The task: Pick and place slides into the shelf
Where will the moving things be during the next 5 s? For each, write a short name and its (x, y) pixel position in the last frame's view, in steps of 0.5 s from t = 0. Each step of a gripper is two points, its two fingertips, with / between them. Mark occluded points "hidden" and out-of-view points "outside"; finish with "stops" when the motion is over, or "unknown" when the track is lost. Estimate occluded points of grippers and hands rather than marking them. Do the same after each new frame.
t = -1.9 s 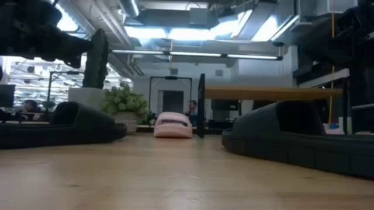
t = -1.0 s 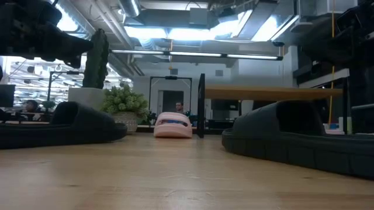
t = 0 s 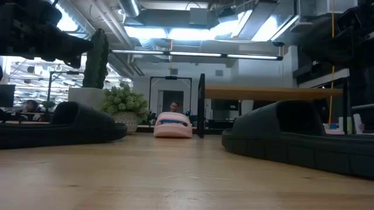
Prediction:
robot's left gripper: (92, 46)/(92, 46) (92, 46)/(92, 46) (92, 46)/(92, 46) (92, 46)/(92, 46) (93, 47)/(93, 47) (93, 47)/(93, 47) (91, 46)/(91, 46) (85, 40)/(85, 40) (87, 33)/(87, 33) (98, 40)/(98, 40) (93, 32)/(93, 32)
robot's right gripper: (304, 49)/(303, 50) (304, 49)/(303, 50) (304, 49)/(303, 50) (304, 49)/(303, 50) (304, 49)/(303, 50) (304, 49)/(303, 50) (304, 49)/(303, 50) (304, 48)/(303, 49) (306, 20)/(306, 20) (287, 25)/(287, 26) (277, 25)/(277, 26)

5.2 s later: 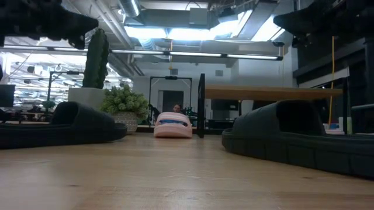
robot's left gripper: (98, 24)/(98, 24) (120, 43)/(120, 43) (140, 62)/(140, 62) (148, 64)/(148, 64) (148, 63)/(147, 65) (156, 74)/(155, 76) (159, 102)/(159, 107) (166, 109)/(167, 114) (160, 116)/(160, 122) (159, 115)/(159, 121) (159, 113)/(159, 120)
robot's right gripper: (274, 19)/(274, 19) (270, 28)/(270, 29) (266, 43)/(265, 43) (263, 49)/(263, 49) (263, 47)/(262, 48) (263, 47)/(262, 48) (263, 48)/(263, 49) stops

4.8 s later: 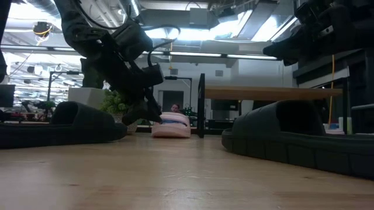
pink slide sandal: (171, 125) (171, 125) (171, 125) (170, 125) (170, 125) (170, 125) (170, 125) (170, 121) (167, 112) (160, 84) (168, 60)
robot's left gripper: (160, 114)/(160, 121) (160, 113)/(160, 120) (164, 110)/(165, 116) (160, 116)/(161, 124) (158, 114)/(159, 121) (159, 116)/(160, 123) (162, 120)/(162, 122) (163, 114)/(163, 114) (157, 95)/(157, 95) (150, 69)/(150, 69) (154, 44)/(154, 44)
robot's right gripper: (263, 51)/(263, 51) (263, 51)/(263, 51) (263, 51)/(263, 51) (263, 51)/(263, 51) (264, 52)/(263, 52) (264, 52)/(263, 52) (264, 53)/(263, 53) (264, 53)/(263, 53) (264, 53)/(263, 53) (261, 44)/(260, 44) (255, 22)/(254, 23)

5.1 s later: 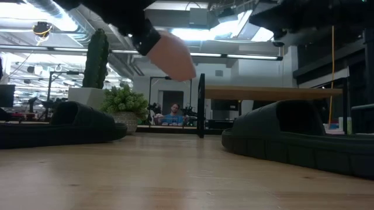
pink slide sandal: (170, 55) (172, 53) (171, 54) (171, 55) (168, 55) (168, 55) (167, 54) (167, 55) (170, 47) (191, 25) (225, 38)
robot's left gripper: (157, 39)/(157, 39) (158, 37)/(158, 37) (158, 38)/(158, 38) (158, 38)/(158, 38) (158, 37)/(158, 37) (159, 35)/(159, 35) (159, 32)/(159, 32) (160, 30)/(161, 32) (144, 15)/(148, 19) (147, 13)/(147, 13) (152, 27)/(152, 27)
robot's right gripper: (249, 18)/(248, 19) (210, 11)/(210, 11) (171, 16)/(173, 14) (167, 35)/(170, 30) (172, 43)/(175, 39) (173, 43)/(175, 40) (174, 42)/(175, 40) (176, 44)/(176, 43) (176, 35)/(176, 35) (202, 7)/(203, 7) (238, 19)/(238, 18)

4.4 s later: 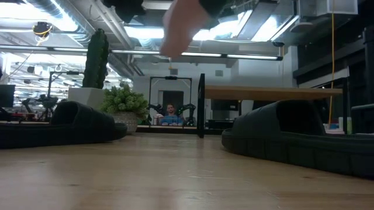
pink slide sandal: (184, 22) (218, 35) (252, 48) (276, 57) (288, 60) (299, 63) (306, 65) (308, 66) (309, 67) stops
robot's left gripper: (144, 12)/(145, 13) (152, 23)/(152, 23) (150, 33)/(150, 33) stops
robot's right gripper: (193, 10)/(194, 9) (231, 14)/(231, 14) (265, 38)/(265, 37) (285, 39)/(285, 38) (297, 43)/(297, 42) (304, 50)/(304, 49) (310, 52)/(311, 51) (311, 52)/(311, 51) (309, 52)/(309, 52) (309, 57)/(309, 57) (308, 59)/(309, 57)

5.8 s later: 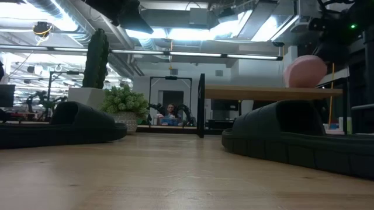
pink slide sandal: (305, 72) (309, 74) (313, 76) (314, 77) (313, 78) (313, 78) stops
robot's right gripper: (308, 65)/(308, 61) (315, 72)/(316, 67) (317, 71)/(318, 65) (321, 75)/(322, 69) (318, 75)/(319, 69) (313, 67)/(315, 63) (312, 62)/(311, 63) (313, 60)/(313, 60) (318, 72)/(318, 72) (322, 77)/(322, 77) (324, 79)/(324, 79)

